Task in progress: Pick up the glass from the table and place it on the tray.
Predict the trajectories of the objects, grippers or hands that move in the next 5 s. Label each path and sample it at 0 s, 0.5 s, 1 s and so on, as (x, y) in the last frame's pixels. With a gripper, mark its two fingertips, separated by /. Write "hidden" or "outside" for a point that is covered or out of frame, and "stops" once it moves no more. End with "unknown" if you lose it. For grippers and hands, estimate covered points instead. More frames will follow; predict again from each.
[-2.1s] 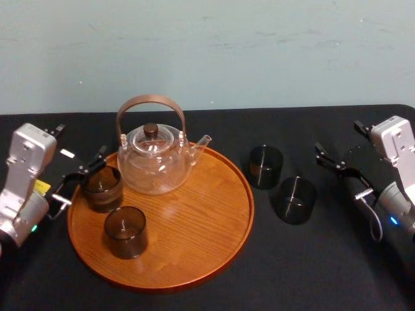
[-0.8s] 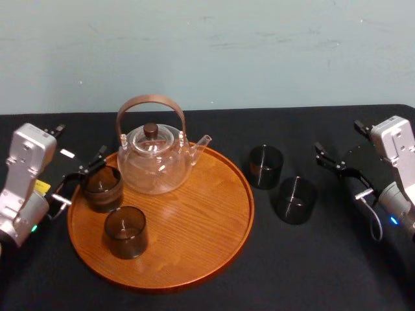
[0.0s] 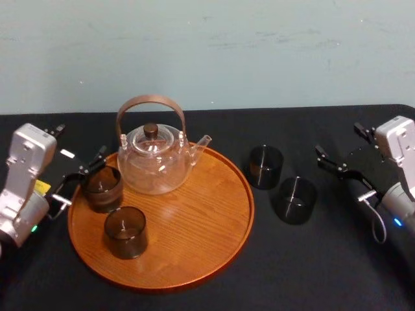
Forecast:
dark tinted glass: (296, 200) (296, 200) (296, 200) (296, 200) (296, 200) (296, 200) (296, 200) (296, 199) (297, 199) (297, 199) (285, 201)
robot's right gripper: (320, 145)/(356, 126) (319, 163)/(354, 141) (306, 195)/(340, 171) (300, 209)/(331, 184) (296, 212)/(327, 188) (291, 209)/(321, 187) (285, 206)/(314, 184) (279, 198)/(307, 177) (279, 197)/(306, 176) (280, 196)/(306, 177) (276, 192)/(302, 172)

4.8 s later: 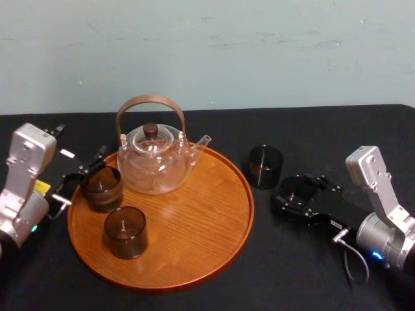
dark tinted glass: (297, 199) (268, 204) (240, 210) (213, 217) (200, 224) (195, 230) stops
robot's right gripper: (279, 196)/(305, 177) (259, 195)/(285, 171) (213, 216)/(237, 187) (189, 222)/(211, 192) (179, 228)/(201, 198) (177, 233)/(198, 204) (175, 236)/(196, 206) (175, 237)/(198, 204) (189, 207)/(214, 172) (235, 183)/(263, 152) (282, 181)/(313, 160)

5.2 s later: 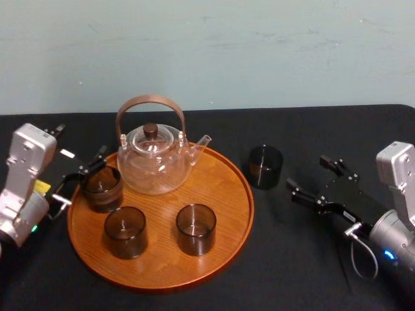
dark tinted glass: (265, 167) (265, 167) (265, 167) (265, 167) (265, 167) (265, 167) (265, 167) (265, 167) (264, 167) (264, 163) (256, 158)
robot's right gripper: (289, 179)/(321, 159) (278, 176)/(309, 157) (264, 175)/(293, 155) (259, 169)/(286, 150) (251, 163)/(278, 145) (245, 166)/(271, 148) (245, 165)/(272, 148) (245, 165)/(271, 148) (246, 164)/(270, 148) (247, 163)/(270, 147) (242, 152)/(266, 133)

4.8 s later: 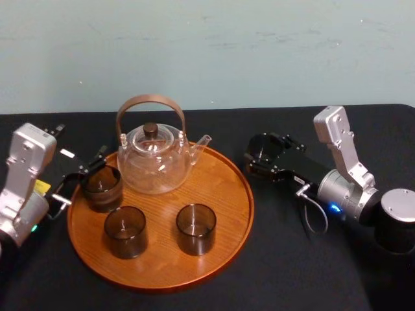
dark tinted glass: (265, 156) (243, 160) (224, 168) (222, 171) (221, 174) (221, 177) (219, 181) stops
robot's right gripper: (246, 153)/(271, 136) (226, 159)/(249, 138) (206, 168)/(228, 146) (205, 171)/(226, 149) (204, 174)/(225, 151) (204, 178)/(225, 156) (200, 183)/(221, 160) (201, 184)/(222, 162) (201, 183)/(222, 161) (200, 184)/(223, 160) (207, 170)/(232, 143)

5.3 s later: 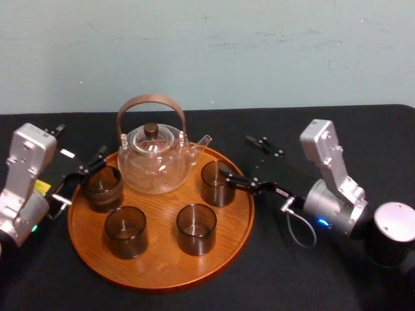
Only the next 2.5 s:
robot's right gripper: (220, 165)/(246, 139) (266, 159)/(295, 139) (283, 163)/(313, 144) (282, 166)/(313, 148) stops

